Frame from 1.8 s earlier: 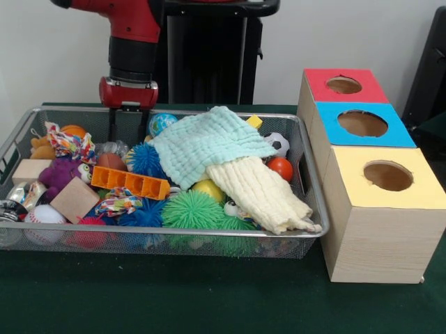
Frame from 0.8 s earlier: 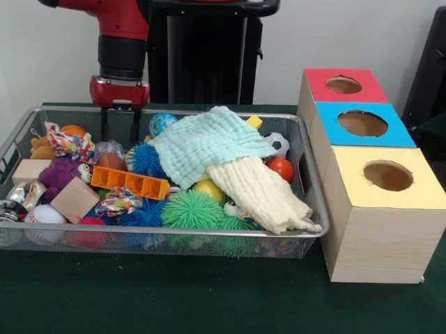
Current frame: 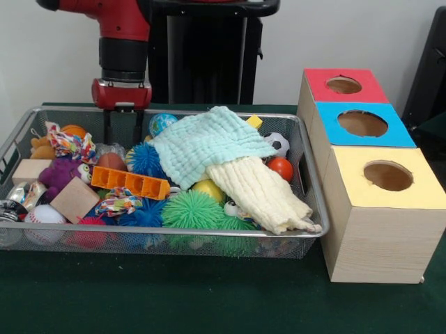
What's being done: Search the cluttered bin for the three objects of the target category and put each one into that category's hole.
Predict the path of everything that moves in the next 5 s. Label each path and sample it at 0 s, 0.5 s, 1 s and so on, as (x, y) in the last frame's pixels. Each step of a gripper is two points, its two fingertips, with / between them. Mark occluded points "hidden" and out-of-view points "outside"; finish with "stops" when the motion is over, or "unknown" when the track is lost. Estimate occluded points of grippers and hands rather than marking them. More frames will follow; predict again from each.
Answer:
gripper: (131, 143)/(110, 144) (121, 141)/(100, 141) (120, 139)/(98, 139) (121, 140)/(100, 140) (128, 142)/(107, 142) (128, 142)/(107, 143) (122, 144)/(101, 145) (110, 143)/(88, 144) (129, 141)/(108, 142) (133, 136)/(113, 137) (125, 132)/(105, 132)

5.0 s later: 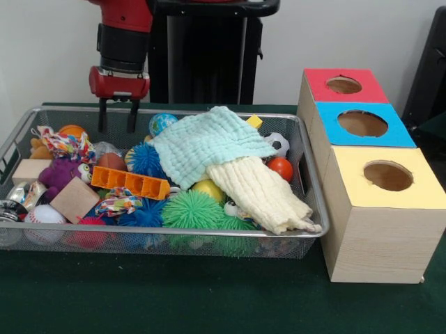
multicoloured patterned wrapper: (68, 145) (68, 145) (68, 145) (68, 145) (67, 146) (67, 146) (66, 147) (65, 147) (71, 144) (75, 139) (81, 136)
gripper: (125, 132)/(105, 132) (112, 126)/(91, 126) (104, 129)/(84, 128) (96, 128)/(74, 126) (91, 131)/(69, 129) (97, 139)/(75, 137) (103, 150)/(80, 149) (101, 153)/(77, 153) (107, 150)/(84, 150) (116, 147)/(94, 148) (122, 148)/(100, 149)

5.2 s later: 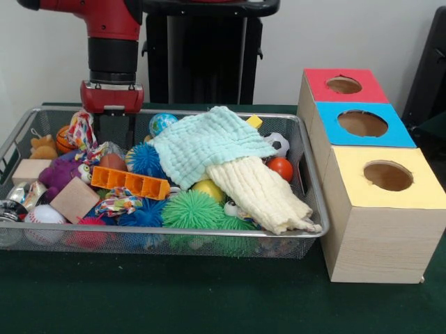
clear and blue plastic wrapper: (109, 152) (111, 152) (114, 152) (115, 153) (110, 154) (105, 153) (102, 152) (100, 151) (97, 136) (107, 116) (121, 96)
multicoloured patterned wrapper: (84, 136) (77, 139) (72, 142) (71, 143) (70, 143) (67, 143) (66, 144) (63, 145) (66, 146) stops
gripper: (123, 149)/(101, 150) (124, 149)/(101, 150) (136, 150)/(115, 152) (134, 155)/(113, 156) (123, 156)/(102, 157) (116, 157)/(104, 157) (112, 156)/(107, 156) (110, 155)/(106, 155) (104, 141)/(104, 141) (115, 114)/(115, 114) (130, 95)/(130, 95)

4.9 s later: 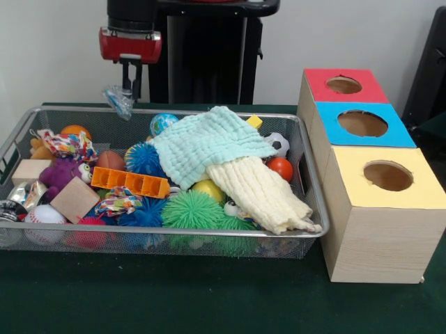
clear and blue plastic wrapper: (119, 101) (128, 78) (158, 66) (190, 57) (238, 54) (261, 49) (281, 49) (291, 56) (293, 58) (298, 52) (313, 49)
gripper: (122, 106)/(122, 106) (136, 84)/(136, 84) (145, 64)/(145, 64) (182, 55)/(182, 55) (231, 50)/(231, 50) (266, 46)/(266, 46) (286, 43)/(286, 43) (300, 48)/(300, 48) (301, 56)/(301, 56) (305, 52)/(305, 52) (318, 46)/(318, 46)

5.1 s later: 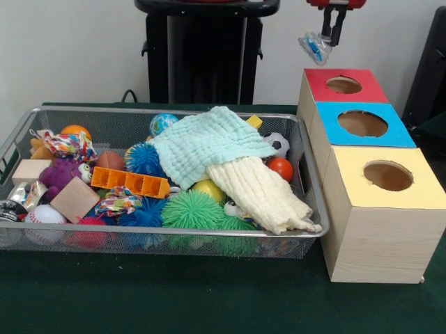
clear and blue plastic wrapper: (316, 48) (323, 47) (327, 50) (330, 58) (338, 64) (349, 69) (351, 62) (351, 47) (354, 46) (358, 49) (360, 58)
gripper: (326, 45)/(326, 45) (334, 43)/(334, 43) (337, 47)/(337, 47) (340, 56)/(340, 56) (348, 62)/(348, 62) (360, 66)/(360, 66) (361, 61)/(361, 61) (361, 44)/(361, 44) (365, 42)/(365, 42) (370, 46)/(370, 46) (372, 54)/(372, 54)

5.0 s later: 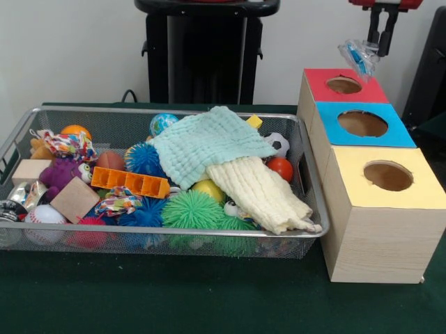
clear and blue plastic wrapper: (360, 58) (354, 68) (351, 69) (351, 69) (357, 68) (354, 77) (348, 88) (349, 94) (356, 94) (355, 103) (356, 110)
gripper: (372, 54)/(372, 54) (366, 64)/(366, 64) (358, 68)/(358, 68) (363, 64)/(363, 64) (373, 63)/(373, 63) (368, 73)/(368, 73) (358, 89)/(358, 89) (361, 90)/(361, 90) (368, 90)/(368, 90) (367, 99)/(367, 99) (369, 108)/(369, 108)

